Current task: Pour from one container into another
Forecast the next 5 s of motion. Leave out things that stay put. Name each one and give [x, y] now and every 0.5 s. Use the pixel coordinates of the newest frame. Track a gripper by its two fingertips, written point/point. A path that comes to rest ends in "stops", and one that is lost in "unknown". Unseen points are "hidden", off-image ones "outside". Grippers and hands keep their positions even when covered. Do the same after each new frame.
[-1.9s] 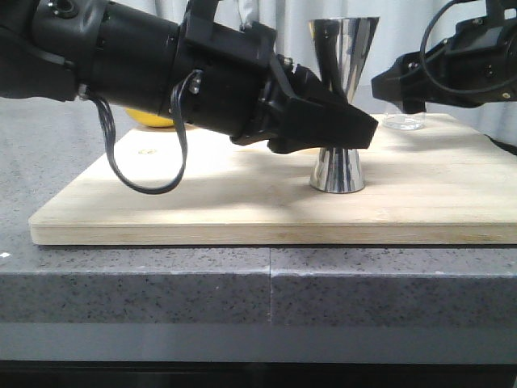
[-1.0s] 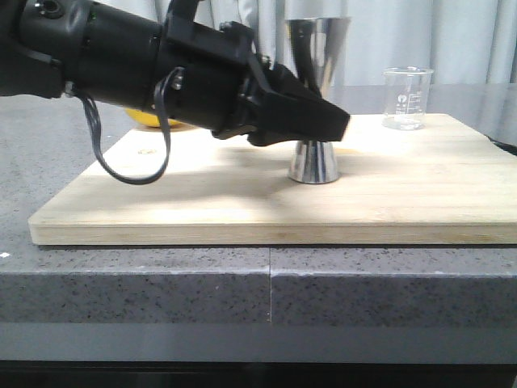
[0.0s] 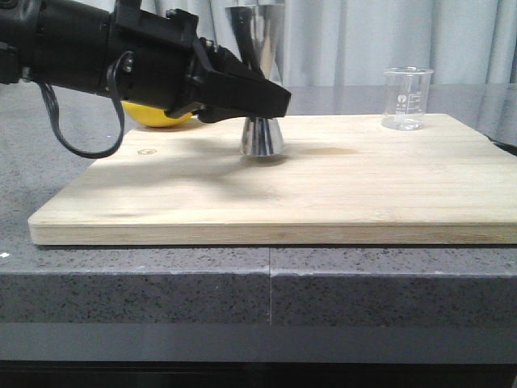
steel double-cone jigger: [258, 79] [236, 84] [237, 89] [235, 90] stops
robot's left gripper: [275, 101]/[283, 104] [256, 106]/[263, 109] [253, 110]/[261, 114] [252, 111]/[259, 114] [252, 111]/[259, 114] [252, 111]/[259, 114] [249, 111]/[260, 116] [246, 111]/[265, 122] [235, 94]/[253, 105] [219, 99]/[236, 109] [195, 64]/[211, 72]

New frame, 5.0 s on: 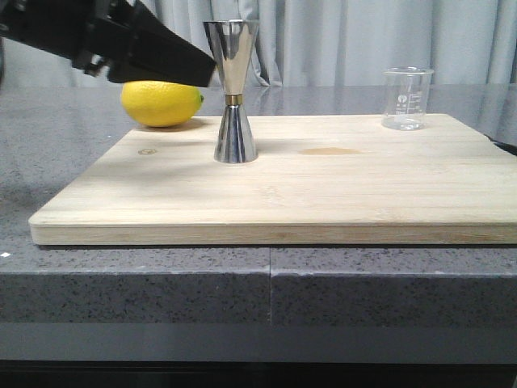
robot's left gripper: [189, 62]/[204, 69] outside outside stops

